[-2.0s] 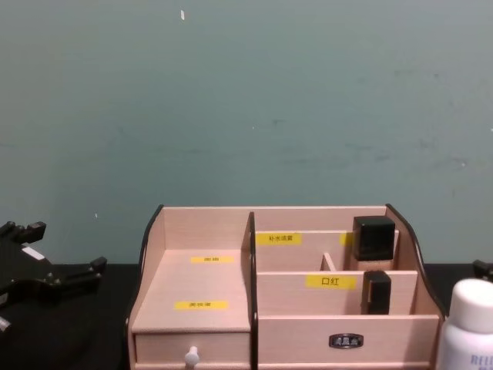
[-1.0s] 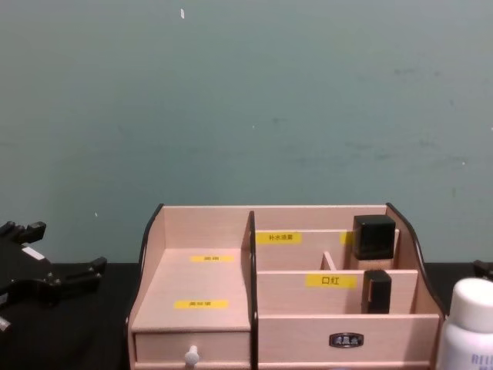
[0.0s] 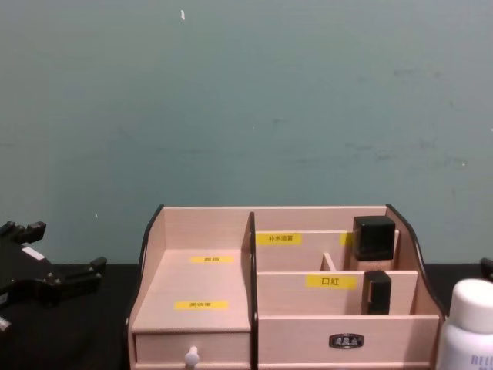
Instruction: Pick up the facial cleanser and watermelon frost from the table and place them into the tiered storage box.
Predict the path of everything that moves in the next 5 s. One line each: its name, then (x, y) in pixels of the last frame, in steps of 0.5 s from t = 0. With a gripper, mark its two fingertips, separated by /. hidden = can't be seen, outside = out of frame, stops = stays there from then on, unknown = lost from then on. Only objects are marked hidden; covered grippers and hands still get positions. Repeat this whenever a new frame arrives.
robot's right gripper: (491, 266)/outside outside outside outside outside outside (463, 364)/outside (439, 365)/(490, 327) (425, 360)/(476, 322) (426, 359)/(477, 321) (432, 352)/(470, 325)

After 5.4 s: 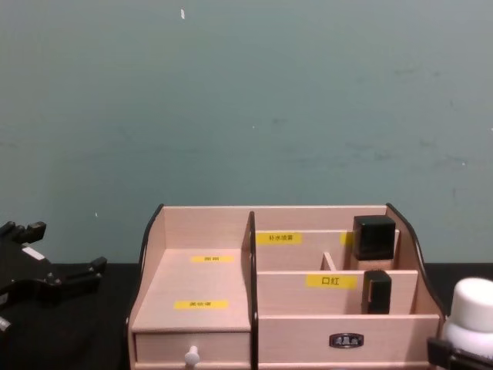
white spray bottle: (468, 327) (469, 321) (429, 271) (389, 220) (347, 182) (320, 183) (311, 193) (308, 204) (304, 224) (302, 242) (302, 247)
robot's right gripper: (435, 349)/(467, 327) (436, 341)/(466, 319) (410, 275)/(440, 255) (351, 189)/(382, 174) (317, 158)/(349, 147) (293, 161)/(324, 150) (285, 172)/(316, 162) (282, 180)/(313, 169) (278, 208)/(307, 196) (277, 229)/(306, 216) (277, 234)/(306, 222)

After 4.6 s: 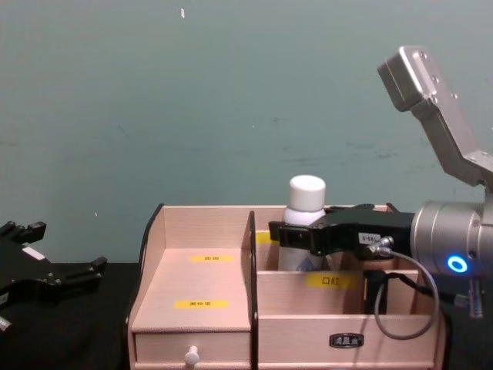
robot's right gripper: (276, 232)/(305, 219) (277, 235)/(306, 222) (270, 220)/(318, 202) (281, 175)/(331, 157) (315, 204)/(368, 178) (366, 338)/(421, 293) outside outside outside outside outside

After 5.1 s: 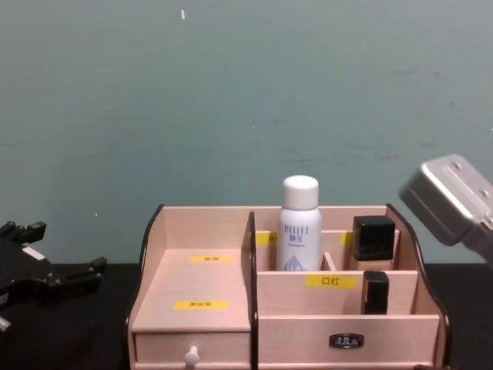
clear jar with blue lid: hidden hidden hidden hidden hidden hidden (317, 346) (260, 293) (210, 264) stops
robot's right gripper: outside outside outside outside outside outside (296, 357)/(341, 324) (239, 274)/(286, 247) (188, 251)/(237, 228) (187, 248)/(234, 227) (186, 246)/(230, 227)

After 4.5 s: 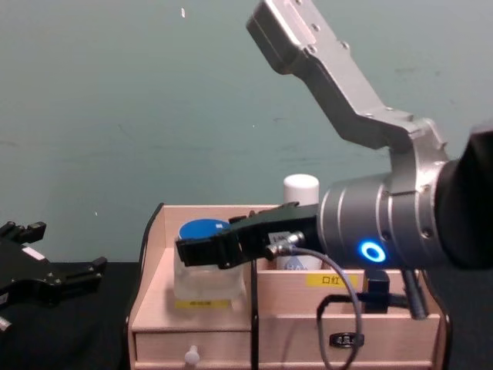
robot's right gripper: (187, 248)/(234, 227) (186, 246)/(230, 227) (186, 252)/(231, 232) (179, 255)/(238, 228) (191, 218)/(255, 188) (288, 161)/(360, 134) (419, 172)/outside (448, 226)/outside (450, 234)/outside stops

